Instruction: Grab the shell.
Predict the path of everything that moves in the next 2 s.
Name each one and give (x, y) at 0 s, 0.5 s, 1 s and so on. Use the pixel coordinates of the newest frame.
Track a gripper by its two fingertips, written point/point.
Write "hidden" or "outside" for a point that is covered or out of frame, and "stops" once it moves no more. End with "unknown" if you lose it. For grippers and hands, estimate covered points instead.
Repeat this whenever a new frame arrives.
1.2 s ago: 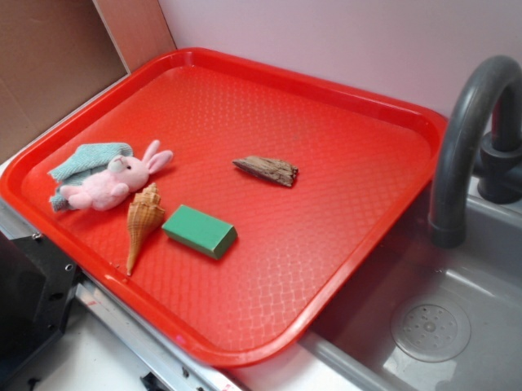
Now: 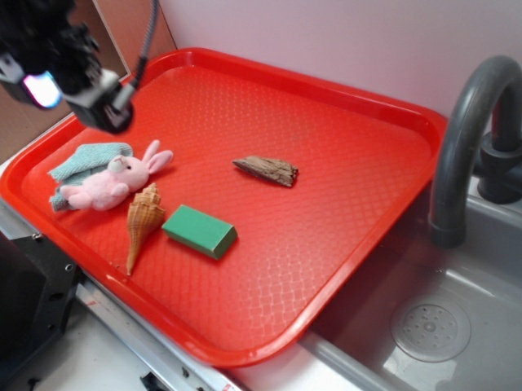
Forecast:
green rectangular block: (200, 231) (200, 231) (200, 231) (204, 230) (210, 227)
robot's right gripper: (87, 124)/(147, 140) (122, 184)/(177, 204) (129, 215)/(178, 237) (140, 231)/(182, 254) (153, 238)/(188, 260)

